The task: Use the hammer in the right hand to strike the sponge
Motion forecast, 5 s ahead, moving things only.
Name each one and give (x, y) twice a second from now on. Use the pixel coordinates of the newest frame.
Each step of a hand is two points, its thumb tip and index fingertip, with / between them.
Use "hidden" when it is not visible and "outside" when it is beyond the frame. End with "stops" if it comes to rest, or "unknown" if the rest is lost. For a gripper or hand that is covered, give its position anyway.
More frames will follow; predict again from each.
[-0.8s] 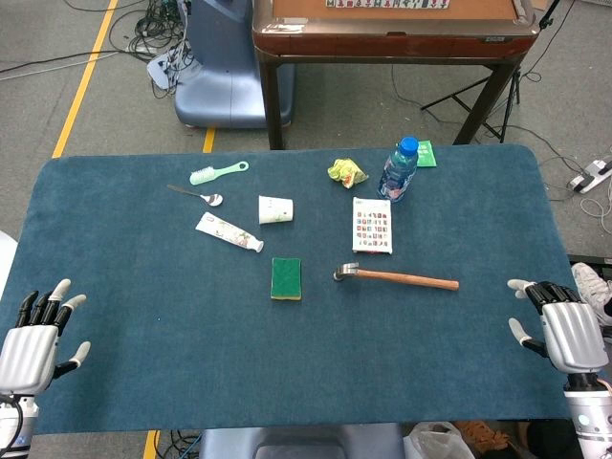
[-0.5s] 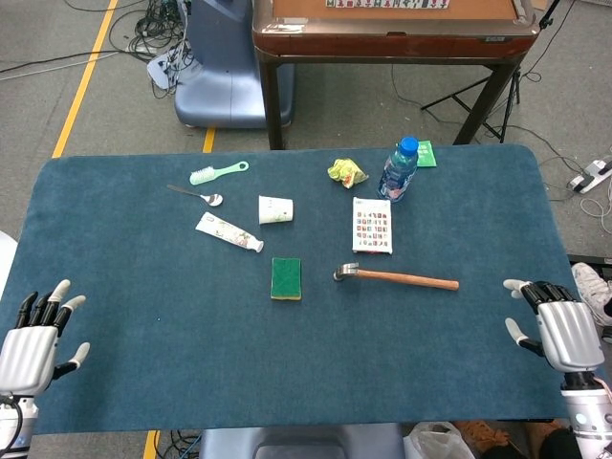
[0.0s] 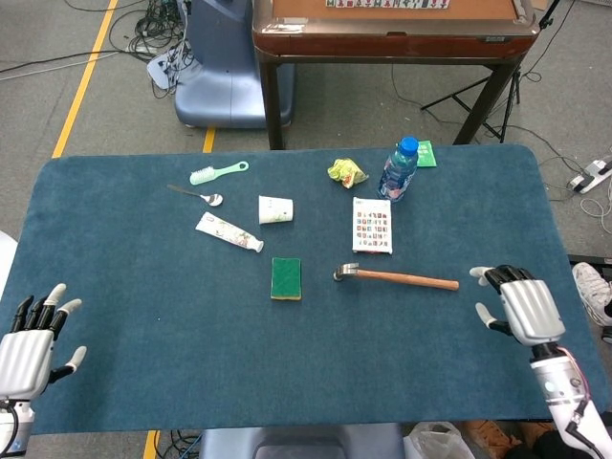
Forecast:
right robot hand: (478, 305)/(471, 273) (426, 292)/(416, 265) (393, 287)/(383, 263) (378, 285)/(368, 266) (372, 282)/(363, 268) (371, 281)/(363, 270) (373, 281)/(365, 271) (376, 280)/(368, 269) (376, 276)/(369, 266) (374, 272)/(367, 261) (368, 270)/(360, 260)

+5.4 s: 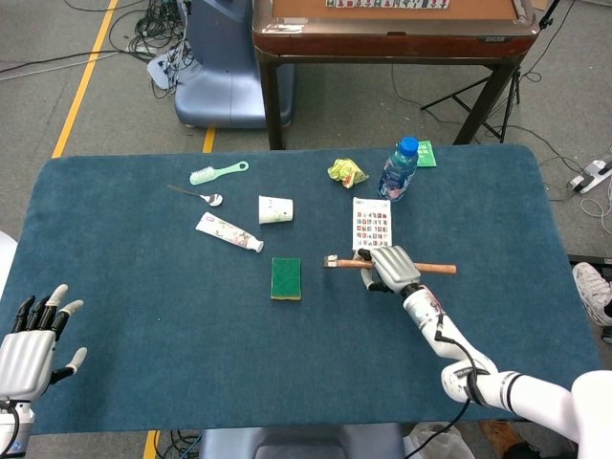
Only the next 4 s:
wooden-handled hammer: (387, 266) (367, 257) (353, 260) (349, 270) (342, 262) (343, 266) (352, 269) (377, 264) (398, 272)
right robot hand: (362, 270)/(355, 259) (343, 262)/(335, 252) (330, 266)/(321, 255) (325, 275)/(318, 267) (321, 265)/(313, 256) (322, 269)/(314, 259) (329, 273)/(321, 263) (354, 267)/(346, 256) (374, 273)/(366, 264)

